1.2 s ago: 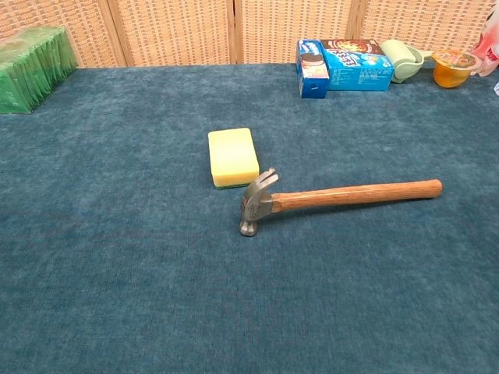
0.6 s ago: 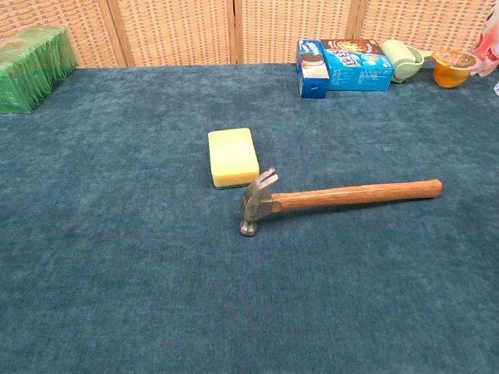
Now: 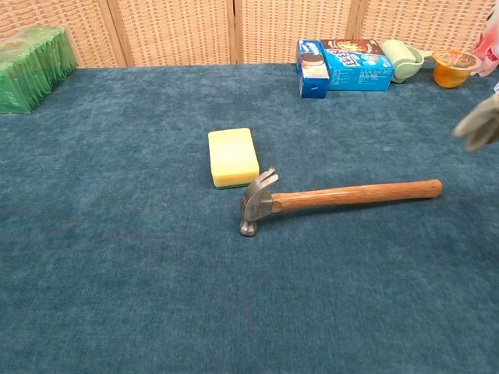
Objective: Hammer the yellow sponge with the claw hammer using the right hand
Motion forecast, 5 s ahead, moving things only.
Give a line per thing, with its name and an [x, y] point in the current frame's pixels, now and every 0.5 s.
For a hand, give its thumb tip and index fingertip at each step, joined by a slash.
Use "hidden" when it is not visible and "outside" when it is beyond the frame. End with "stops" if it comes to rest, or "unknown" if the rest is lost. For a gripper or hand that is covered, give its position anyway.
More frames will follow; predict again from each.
claw hammer with wooden handle: [332, 198] [332, 198] [332, 198] [332, 198] [333, 197] [337, 195] [344, 176] [349, 113] [340, 86] [325, 107] [312, 144]
five-fingered robot hand: [497, 179]/[455, 134] [421, 193]/[366, 157] [387, 192]/[341, 162] [370, 207]/[329, 180] [352, 216]/[322, 192] [325, 211]/[324, 192] [323, 192]/[323, 173] [321, 129]/[329, 115] [313, 101]/[325, 93] [300, 122]/[309, 112] [289, 158]/[290, 143]

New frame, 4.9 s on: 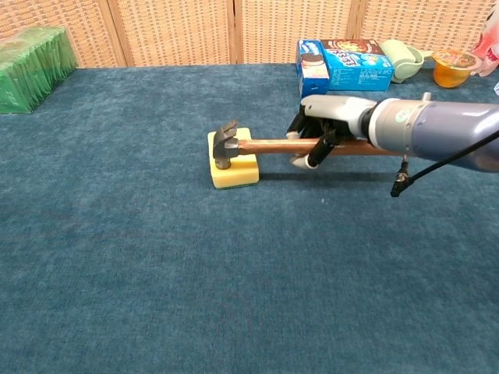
claw hammer with wooden handle: [313, 146] [304, 132] [311, 106] [312, 90] [313, 90] [321, 133] [347, 121] [366, 121] [379, 139] [385, 161] [384, 162]
five-fingered robot hand: [292, 161]/[292, 146] [279, 149]/[282, 131] [282, 124]/[291, 114] [282, 103]/[293, 94] [285, 101]/[295, 91] [298, 150]/[302, 133] [320, 138]/[323, 119] [340, 137]/[342, 118] [361, 154]/[361, 136] [366, 156]/[339, 94] [402, 124]/[390, 86]

